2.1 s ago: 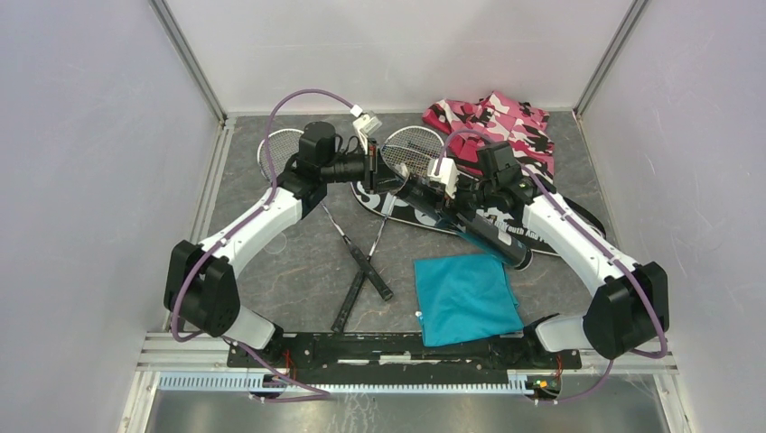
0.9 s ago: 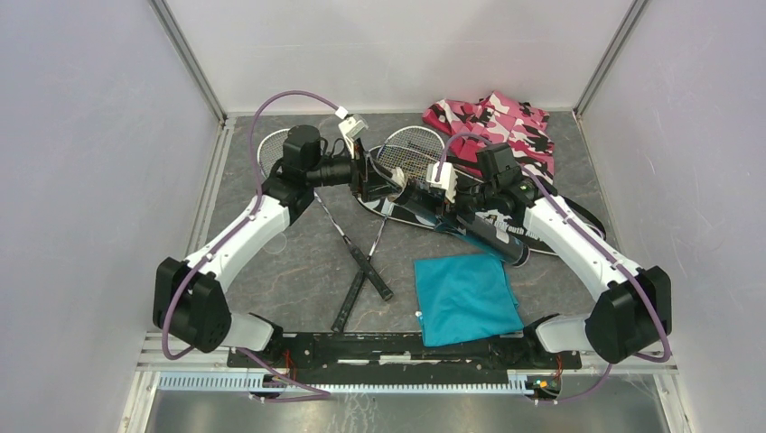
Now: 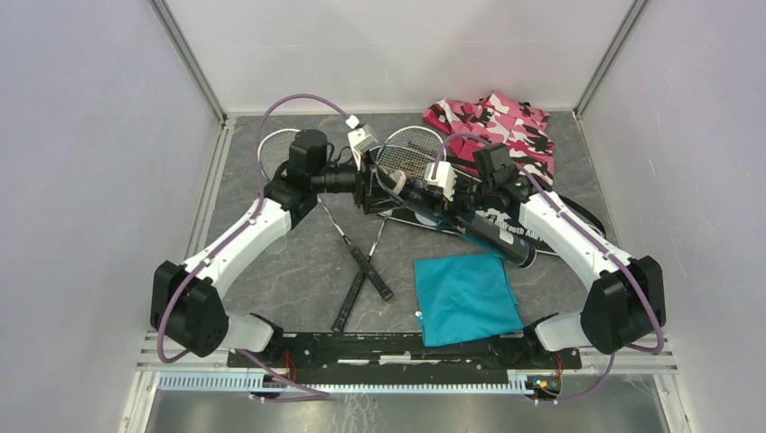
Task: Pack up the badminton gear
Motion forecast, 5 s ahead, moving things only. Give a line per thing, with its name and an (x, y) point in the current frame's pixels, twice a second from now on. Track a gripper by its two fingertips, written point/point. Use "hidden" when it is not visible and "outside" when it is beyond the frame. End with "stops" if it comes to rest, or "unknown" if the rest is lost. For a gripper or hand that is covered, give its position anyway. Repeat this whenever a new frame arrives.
clear round tube lid: (275, 243) hidden hidden (275, 243) (275, 243) (275, 243) hidden hidden hidden hidden (357, 197)
robot's left gripper: (399, 187)/(406, 204) (418, 208)/(422, 223) (413, 205)/(415, 232) (365, 166)/(378, 194) (290, 200)/(312, 218) (282, 236)/(296, 250) (278, 242)/(286, 249) (285, 248)/(286, 249) (291, 238)/(291, 238) (315, 200)/(315, 200) (358, 197)/(358, 197)
robot's right gripper: (435, 225)/(440, 202) (434, 230)/(438, 207) (436, 228)/(440, 204) (440, 222)/(446, 199) (442, 227)/(450, 204) (443, 229)/(450, 207) (443, 230)/(450, 208) (442, 231)/(450, 209) (443, 226)/(451, 204) (437, 209)/(444, 185) (437, 225)/(438, 200)

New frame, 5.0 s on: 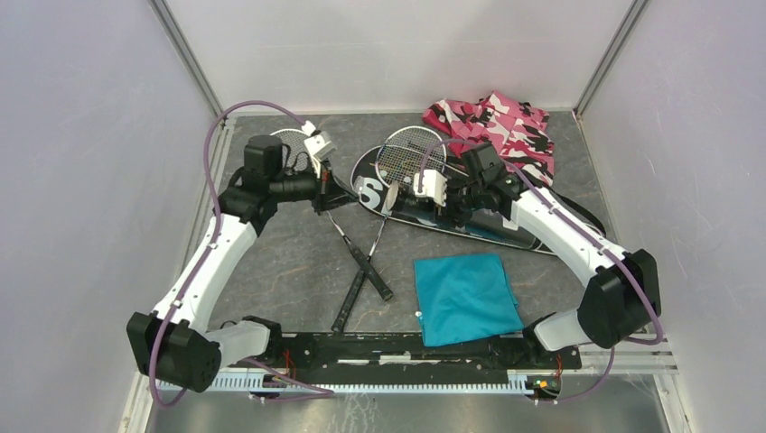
black shuttlecock tube: (462, 216) (462, 221) (462, 222) (462, 222) (462, 222) (462, 223) (462, 225) (462, 226) (462, 229) (473, 206) (490, 174)
clear round tube lid: (357, 197) (385, 206) (388, 207) (388, 207) (389, 207) (390, 208) (390, 209) (390, 210) (390, 211) hidden hidden
robot's left gripper: (358, 197)/(358, 197) (383, 205)/(383, 205) (386, 211)/(386, 211) (386, 212)/(386, 212) (388, 214)/(388, 214) (389, 215)/(389, 215) (389, 217)/(389, 217) (390, 216)/(391, 219) (389, 215)/(392, 225) (383, 207)/(390, 225) (321, 147)/(347, 161)
robot's right gripper: (437, 225)/(438, 200) (435, 234)/(435, 209) (434, 235)/(433, 211) (433, 235)/(432, 211) (433, 235)/(432, 211) (432, 236)/(432, 211) (432, 237)/(431, 213) (432, 238)/(430, 214) (431, 239)/(431, 215) (432, 227)/(435, 203) (465, 141)/(478, 118)

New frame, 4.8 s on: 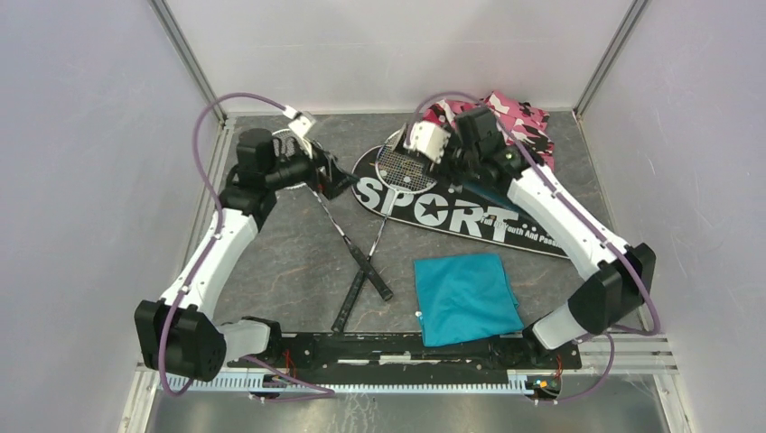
black shuttlecock tube: (482, 183) (500, 163) (509, 155) (511, 156) (512, 157) (512, 157) (512, 157) (512, 157) (512, 157) (512, 157) hidden
white badminton racket: (327, 212) (327, 212) (327, 212) (327, 212) (327, 212) (327, 212) (320, 206) (313, 201) (300, 191) stops
white badminton racket: (383, 225) (383, 225) (383, 225) (383, 225) (383, 225) (383, 225) (378, 221) (372, 216) (360, 207) (349, 204) (352, 208)
black SPORT racket bag: (469, 206) (469, 206) (469, 206) (469, 206) (469, 206) (469, 206) (468, 207) (467, 209) (473, 206) (485, 188) (467, 163)
robot's left gripper: (341, 161)/(361, 179) (319, 154)/(345, 166) (320, 163)/(346, 175) (321, 166)/(347, 179) (362, 198)/(383, 218) (374, 218)/(393, 237) (367, 217)/(385, 232) (359, 213)/(372, 221) (361, 213)/(361, 213) (352, 209)/(352, 209) (353, 210)/(353, 210)
robot's right gripper: (444, 176)/(454, 151) (479, 139)/(491, 118) (487, 152)/(502, 130) (479, 156)/(499, 130) (476, 209)/(491, 186) (492, 206)/(506, 186) (491, 206)/(498, 196) (489, 205)/(489, 205) (489, 195)/(489, 195) (499, 185)/(499, 185) (497, 156)/(497, 156)

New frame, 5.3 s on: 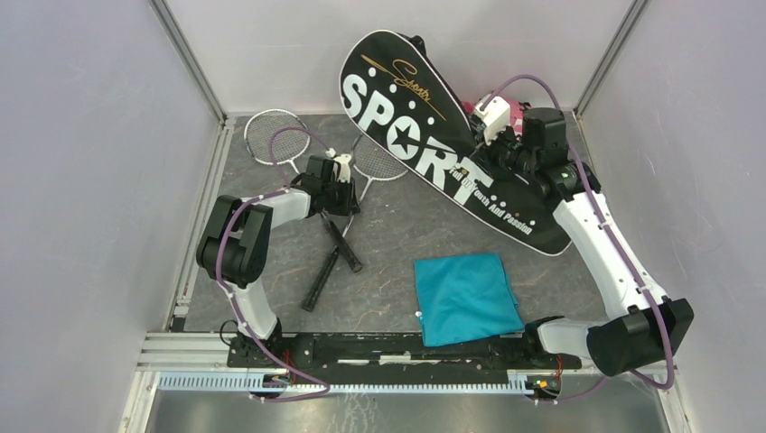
black SPORT racket bag: (448, 145) (463, 156) (462, 186) (457, 191) (455, 191) (451, 194) (443, 202) (443, 209) (443, 216) (444, 216) (452, 212)
robot's left gripper: (355, 210)/(360, 211) (355, 200)/(375, 205) (380, 150)/(400, 147) (387, 160)/(405, 151) (387, 168)/(402, 161) (391, 146)/(407, 138) (403, 150)/(403, 150) (409, 159)/(409, 159) (417, 166)/(417, 166) stops
robot's right gripper: (475, 152)/(475, 152) (475, 158)/(475, 158) (455, 186)/(455, 186) (445, 192)/(445, 192) (449, 190)/(449, 190) (445, 193)/(445, 193) (435, 206)/(445, 188) (434, 178)/(455, 151) (422, 185)/(439, 164) (430, 181)/(445, 163) (448, 173)/(448, 173)

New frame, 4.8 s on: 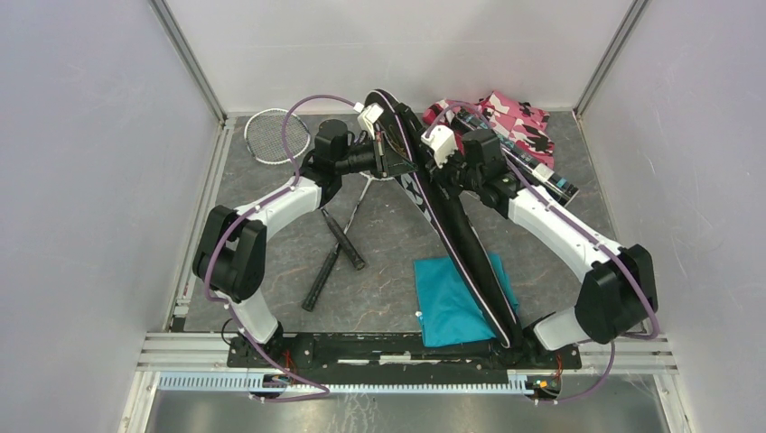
white badminton racket: (308, 187) (308, 187) (308, 187) (308, 187) (308, 187) (308, 187) (308, 187) (306, 188) (305, 187) (313, 172) (323, 172)
black SPORT racket bag: (445, 215) (467, 205) (478, 207) (481, 211) (481, 212) (481, 212) (480, 212) (480, 212) (478, 209) (472, 200) (471, 195)
robot's left gripper: (418, 168)/(418, 168) (424, 155)/(424, 155) (437, 172)/(438, 172) (397, 178)/(413, 180) (336, 192)/(359, 198) (289, 189)/(315, 188) (296, 188)/(317, 182) (301, 187)/(310, 183) (304, 183)/(304, 183) (303, 164)/(303, 164) (317, 184)/(317, 184)
robot's right gripper: (432, 182)/(437, 177) (493, 152)/(493, 152) (500, 166)/(500, 166) (485, 173)/(485, 173) (479, 174)/(479, 174) (476, 174)/(476, 174) (473, 175)/(473, 175) (472, 175)/(472, 175) (472, 175)/(472, 175) (472, 159)/(472, 159) (470, 149)/(470, 149)

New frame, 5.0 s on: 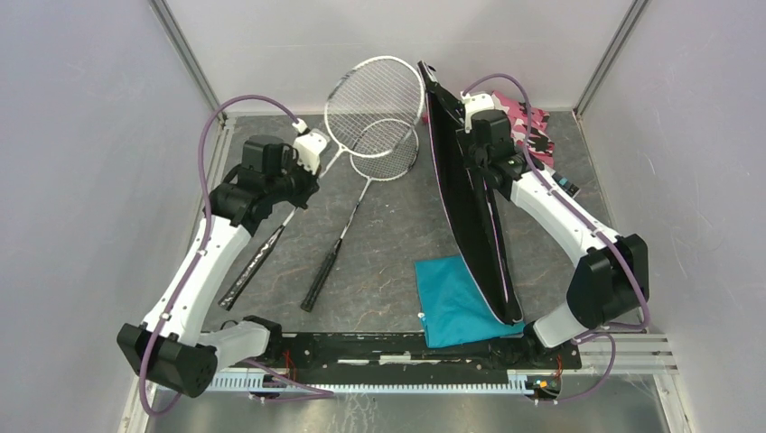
white badminton racket: (324, 173) (340, 195) (362, 206) (390, 210) (418, 217) (430, 220) (434, 223) (437, 221) (447, 206) (454, 201) (459, 201)
black SPORT racket bag: (472, 195) (461, 192) (455, 193) (454, 196) (458, 197) (460, 194) (458, 193) (460, 195) stops
robot's left gripper: (318, 186)/(318, 186) (331, 211)/(331, 211) (359, 213)/(359, 213) (398, 204)/(398, 204) (432, 204)/(435, 205) (434, 223)/(447, 228) (435, 241)/(441, 243) (438, 241)/(438, 241) (453, 212)/(453, 212) (462, 209)/(462, 209) (468, 210)/(470, 210)
robot's right gripper: (471, 149)/(471, 149) (468, 142)/(468, 142) (453, 149)/(453, 149) (443, 158)/(443, 158) (446, 160)/(446, 160) (450, 155)/(450, 155) stops

